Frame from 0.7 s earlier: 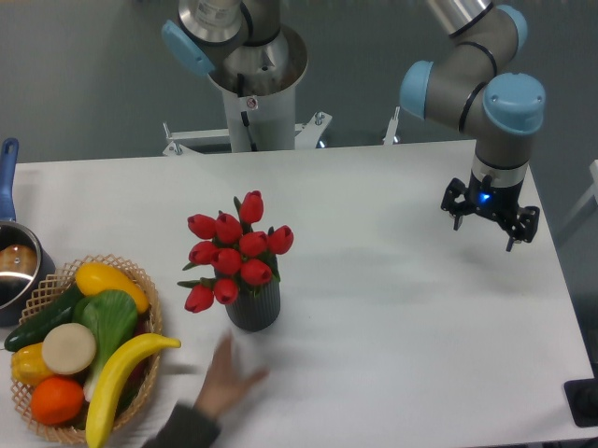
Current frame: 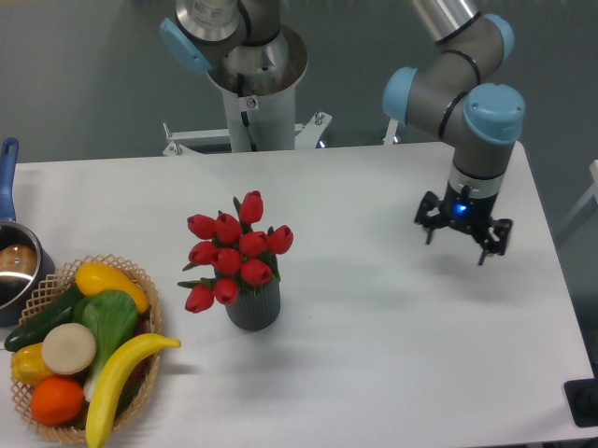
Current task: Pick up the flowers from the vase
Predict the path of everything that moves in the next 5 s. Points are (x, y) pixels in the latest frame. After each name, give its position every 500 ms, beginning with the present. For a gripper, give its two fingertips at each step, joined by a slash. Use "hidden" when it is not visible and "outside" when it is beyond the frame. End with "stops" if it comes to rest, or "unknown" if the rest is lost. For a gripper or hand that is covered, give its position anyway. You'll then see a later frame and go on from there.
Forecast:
red tulip bouquet: (238, 256) (238, 256) (238, 256) (238, 256) (238, 256) (238, 256) (244, 264) (247, 265) (253, 248) (278, 229) (304, 212)
gripper: (484, 255)/(436, 238) (432, 282)/(383, 259) (397, 270)/(346, 242) (339, 254)/(292, 223) (304, 264)/(260, 227) (282, 277)/(241, 236) (253, 282)/(235, 262) (255, 274)/(255, 274) (250, 251)/(250, 251) (268, 237)/(268, 237) (303, 219)/(303, 219)

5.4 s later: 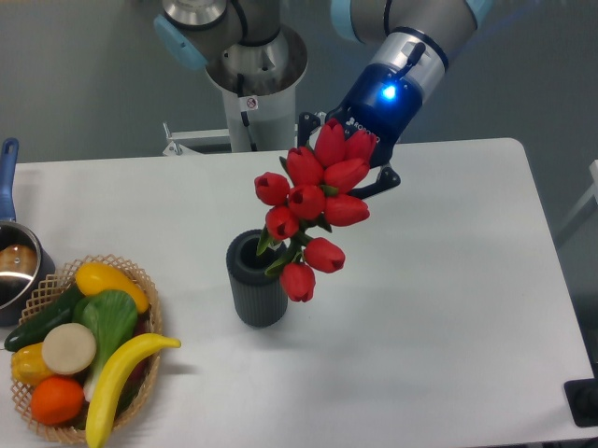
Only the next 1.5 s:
red tulip bouquet: (313, 205) (387, 212) (453, 264) (470, 274)
gripper: (305, 217)/(305, 217) (385, 212)/(385, 212) (448, 262)/(448, 262) (476, 254)/(476, 254)

